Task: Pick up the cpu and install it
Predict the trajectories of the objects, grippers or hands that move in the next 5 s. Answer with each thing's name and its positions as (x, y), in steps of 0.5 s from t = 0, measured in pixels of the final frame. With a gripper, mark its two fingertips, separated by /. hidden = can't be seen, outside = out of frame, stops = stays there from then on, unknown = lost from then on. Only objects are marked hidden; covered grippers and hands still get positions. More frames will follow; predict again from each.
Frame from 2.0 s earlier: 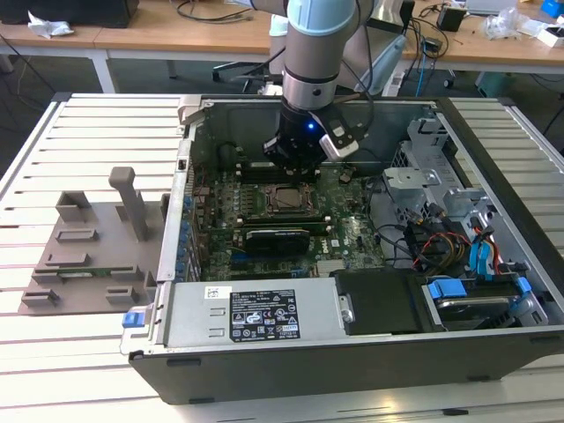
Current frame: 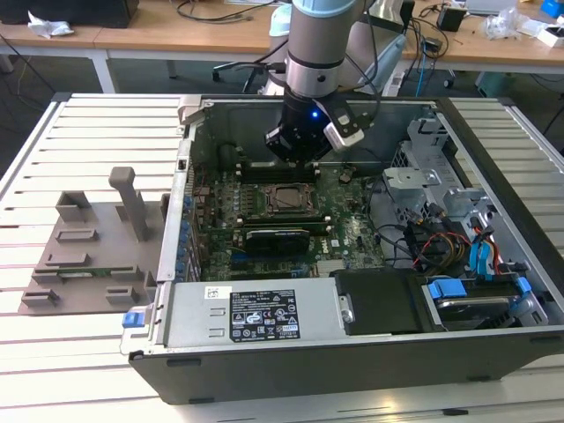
gripper: (297, 176)/(297, 176) (298, 178)/(297, 178) (298, 180)/(298, 180) (298, 181)/(298, 181) (300, 183)/(299, 183) (300, 180)/(300, 180) (302, 173)/(301, 173) (302, 171)/(302, 171) (302, 169)/(302, 169) (303, 166)/(302, 166) (303, 161)/(303, 161)

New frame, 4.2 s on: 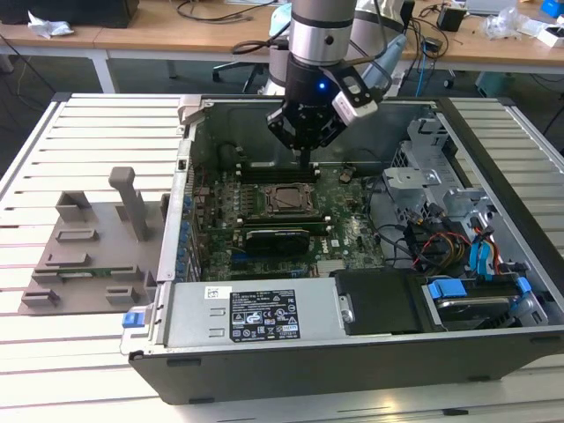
gripper: (302, 168)/(302, 168) (303, 164)/(302, 164) (303, 160)/(303, 160) (304, 158)/(303, 158) (304, 158)/(303, 158) (304, 159)/(303, 159) (303, 159)/(303, 159) (303, 155)/(302, 155) stops

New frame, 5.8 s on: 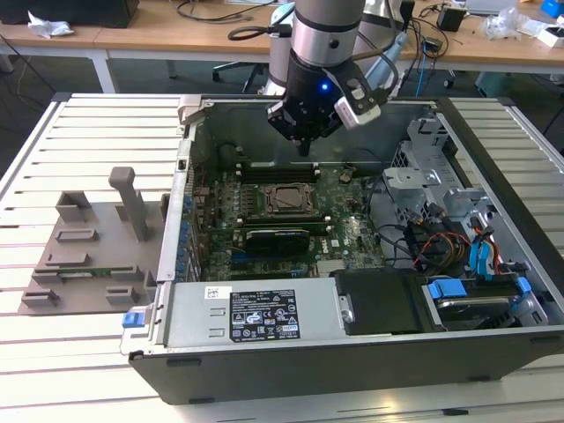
gripper: (302, 155)/(302, 155) (302, 156)/(302, 156) (302, 160)/(301, 160) (302, 165)/(301, 165) (301, 167)/(301, 167) (301, 168)/(301, 168) (301, 172)/(301, 172) (300, 180)/(299, 180) (297, 190)/(297, 190) (295, 197)/(295, 197) (292, 206)/(292, 206)

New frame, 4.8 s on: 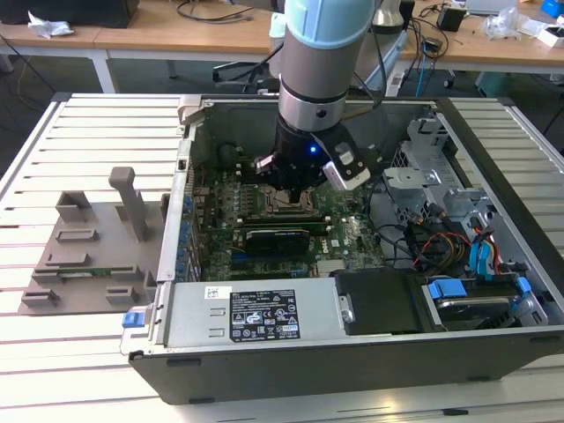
gripper: (294, 202)/(293, 202) (290, 209)/(290, 209) (284, 216)/(284, 216) (277, 218)/(277, 218) (268, 217)/(267, 218) (263, 217)/(262, 217) stops

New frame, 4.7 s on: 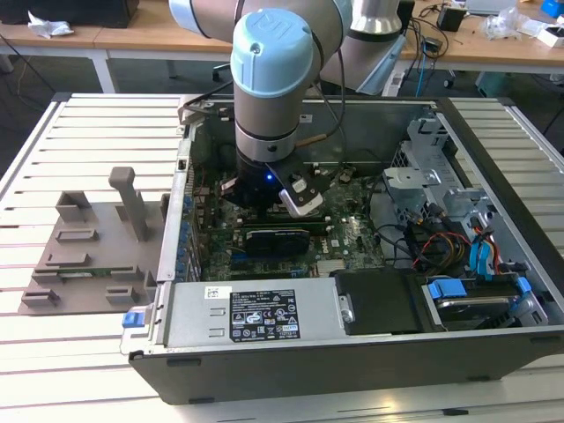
gripper: (262, 216)/(262, 216) (262, 216)/(262, 216) (263, 215)/(262, 215) (267, 211)/(266, 211) (273, 207)/(272, 207) (278, 203)/(277, 203) (280, 202)/(280, 202) (282, 202)/(282, 203) (286, 202)/(285, 202) (288, 199)/(288, 199) (289, 192)/(289, 192)

